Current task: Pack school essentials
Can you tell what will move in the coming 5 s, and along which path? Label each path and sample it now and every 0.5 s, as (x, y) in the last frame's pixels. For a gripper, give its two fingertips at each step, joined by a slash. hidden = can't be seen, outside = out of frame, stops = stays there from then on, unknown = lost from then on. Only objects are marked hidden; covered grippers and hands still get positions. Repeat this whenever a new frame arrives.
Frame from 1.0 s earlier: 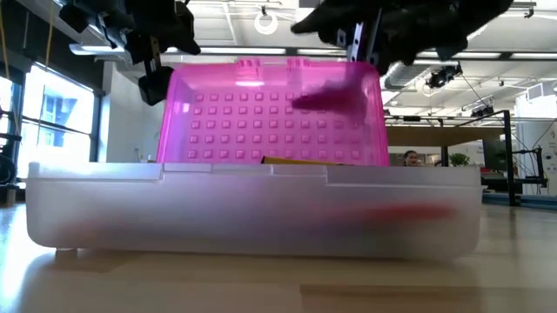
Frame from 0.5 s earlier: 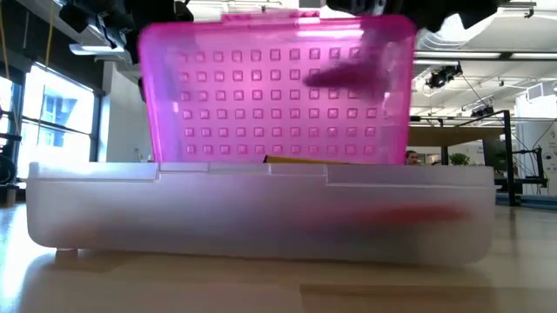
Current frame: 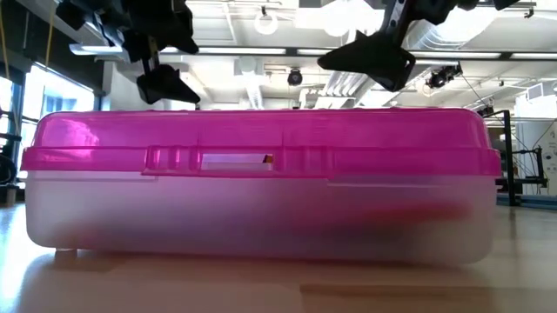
translucent pencil case with pink lid: (261, 184) (261, 186) (236, 185) (230, 183) (230, 183) (235, 184) (244, 184) stops
robot's left gripper: (198, 94)/(197, 48) (194, 95)/(191, 50) (193, 98)/(192, 55) (190, 100)/(189, 59) (191, 100)/(189, 59) (191, 100)/(189, 59) (191, 89)/(188, 46) (184, 75)/(177, 29) (170, 37)/outside (152, 48)/outside (141, 57)/(91, 6)
robot's right gripper: outside/(320, 63) outside/(322, 100) (286, 53)/(303, 164) (267, 25)/(284, 133) outside/(225, 90) (213, 66)/(236, 142) (210, 101)/(240, 153) (219, 73)/(241, 126) outside/(295, 11) (381, 1)/(369, 42) (428, 12)/(408, 52)

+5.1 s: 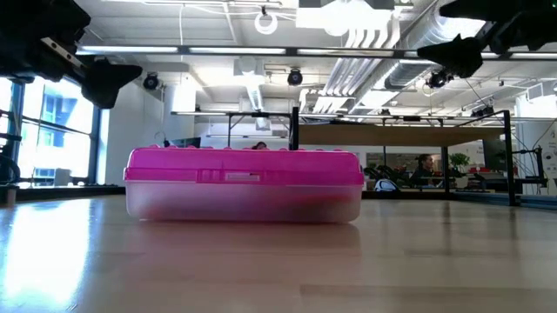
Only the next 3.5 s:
robot's right gripper: (435, 12)/(415, 53) (459, 37)/(431, 75) (467, 45)/(433, 84) stops

